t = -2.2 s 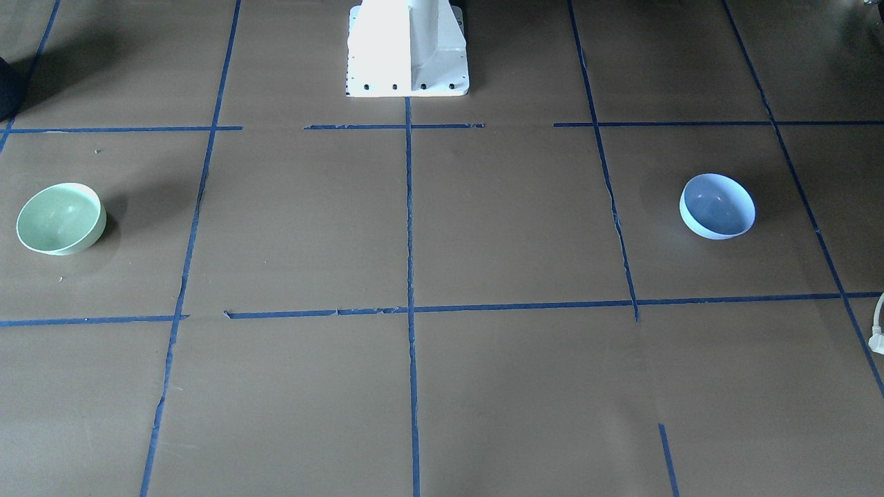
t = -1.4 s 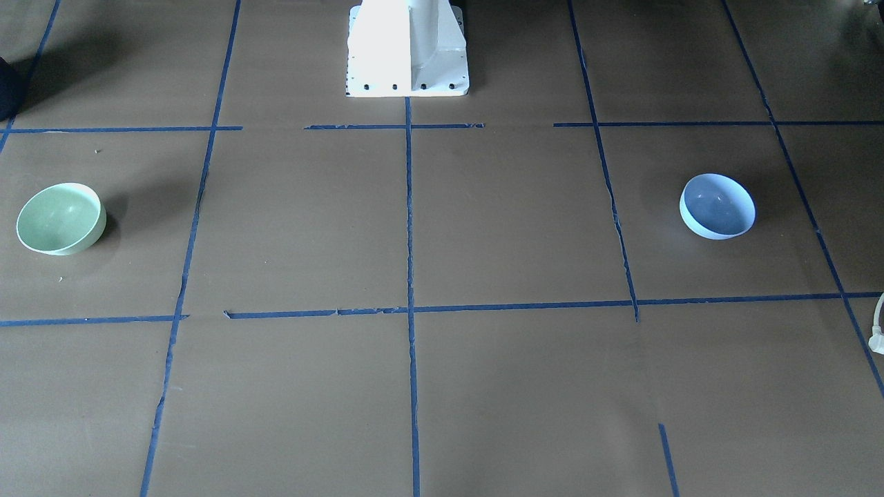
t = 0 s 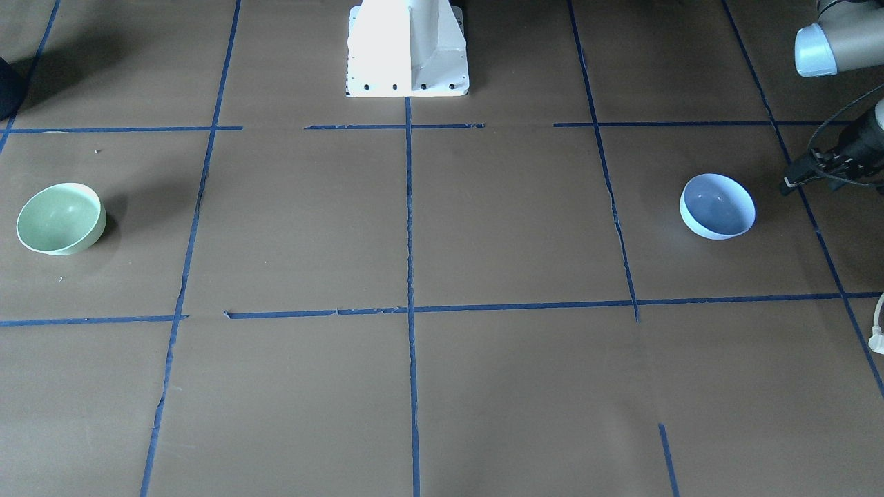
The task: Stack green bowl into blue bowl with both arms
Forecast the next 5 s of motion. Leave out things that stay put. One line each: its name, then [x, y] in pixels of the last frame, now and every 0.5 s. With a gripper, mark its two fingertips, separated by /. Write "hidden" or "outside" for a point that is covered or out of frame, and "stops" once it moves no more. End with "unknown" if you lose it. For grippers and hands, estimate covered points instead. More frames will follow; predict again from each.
blue bowl: [717, 207] [717, 207] [717, 207] [664, 206] [552, 203] [440, 200] [424, 203] [412, 206] stops
robot's left gripper: [815, 190]/[771, 195] [775, 199]/[733, 203] [755, 207]/[724, 210] [724, 215]/[721, 215] [616, 225]/[613, 226] [466, 201]/[464, 201] [441, 201]/[437, 201] [436, 203]/[431, 204] [432, 203]/[424, 204] [451, 198]/[410, 202] [490, 213]/[449, 218]
robot's right gripper: outside outside outside outside outside outside outside outside outside outside [45, 218]/outside

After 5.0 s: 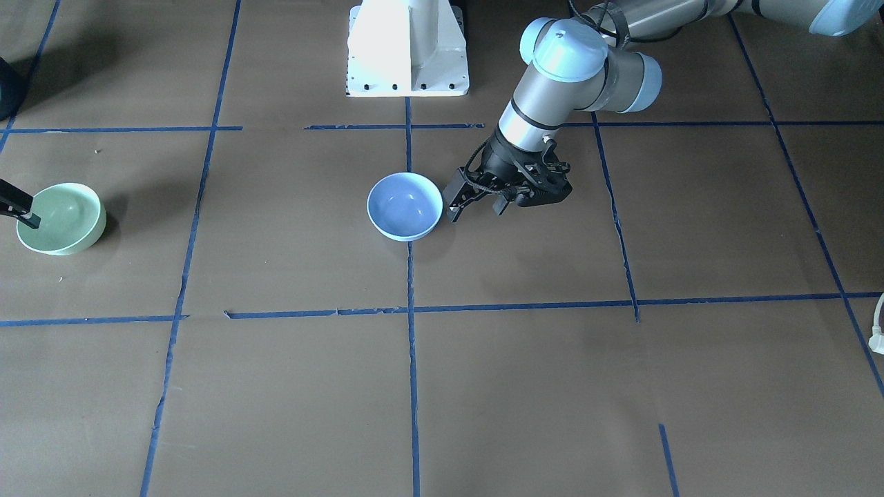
green bowl: [61, 220] [61, 220] [76, 213] [162, 204] [315, 193] [392, 188] [400, 194] [405, 200] stops
robot's left gripper: [492, 213]/[451, 219] [496, 214]/[454, 220] [496, 213]/[454, 219] [500, 205]/[458, 210] [549, 186]/[510, 190] [580, 179]/[543, 184] [579, 178]/[542, 184] [578, 178]/[541, 183] [578, 177]/[541, 182] [578, 178]/[541, 183] [631, 191]/[589, 192]
robot's right gripper: [48, 219]/[0, 228] [65, 222]/[26, 230] [56, 223]/[50, 225] [117, 206]/[115, 207] [291, 198]/[290, 198] [371, 188]/[369, 188] [377, 196]/[375, 196] [379, 200]/[377, 200] [394, 201]/[375, 201] [362, 185]/[319, 187] [220, 211]/[175, 212]

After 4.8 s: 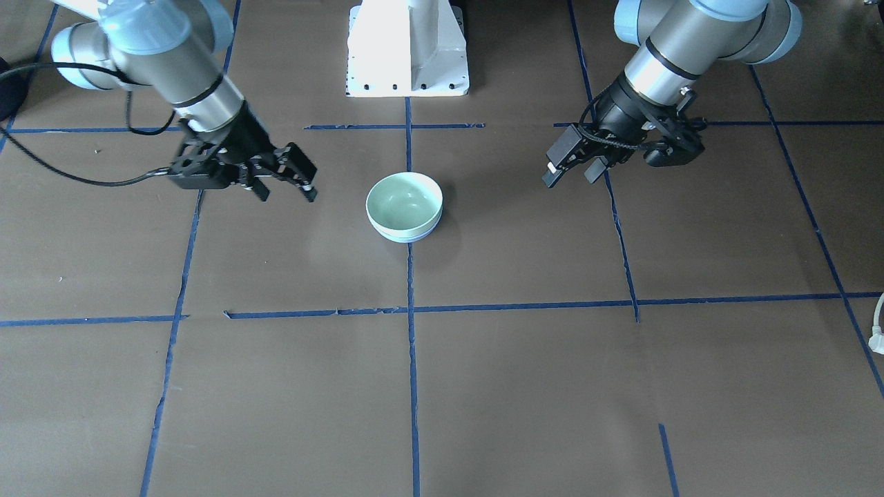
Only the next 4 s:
robot's left gripper: [589, 182]/[550, 186] [699, 199]/[654, 197] [848, 197]/[789, 191] outside/[880, 149] outside outside outside outside outside
robot's right gripper: [295, 197]/[253, 197] [130, 224]/[80, 229] outside outside outside outside outside outside outside

